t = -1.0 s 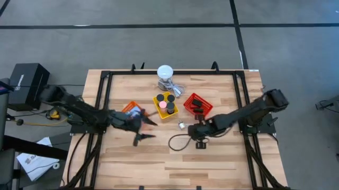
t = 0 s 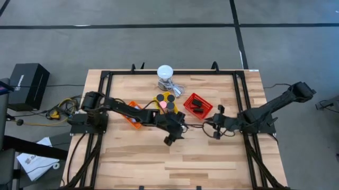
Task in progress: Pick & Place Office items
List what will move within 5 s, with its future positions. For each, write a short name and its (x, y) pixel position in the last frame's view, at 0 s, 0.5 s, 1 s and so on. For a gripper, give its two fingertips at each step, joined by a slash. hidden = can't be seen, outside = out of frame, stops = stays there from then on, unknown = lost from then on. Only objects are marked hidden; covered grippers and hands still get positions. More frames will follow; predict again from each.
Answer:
small white charger plug: (182, 126) hidden hidden hidden hidden (180, 127) (171, 124) (148, 113) (138, 112) stops
robot's left gripper: (187, 129)/(183, 138) (187, 124)/(183, 133) (187, 124)/(182, 132) (185, 124)/(180, 132) (184, 124)/(180, 131) (181, 127)/(180, 131) (175, 124)/(174, 128) (146, 111)/(147, 116) (140, 113)/(141, 118) (140, 112)/(143, 119) (141, 109)/(141, 112)
robot's right gripper: (204, 122)/(204, 120) (204, 120)/(205, 118) (204, 117)/(205, 115) (204, 116)/(205, 114) (205, 116)/(205, 114) (205, 116)/(205, 114) (205, 116)/(206, 114) (205, 116)/(206, 114) (204, 114)/(204, 112) (203, 109)/(204, 108) (200, 110)/(200, 110)

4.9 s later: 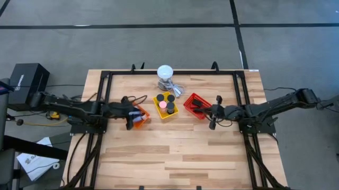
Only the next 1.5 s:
robot's left gripper: (141, 111)/(142, 115) (136, 105)/(136, 105) (134, 108)/(134, 108) (133, 111)/(133, 111)
robot's right gripper: (201, 110)/(201, 109) (203, 115)/(203, 115) (208, 114)/(208, 114) (212, 116)/(212, 116)

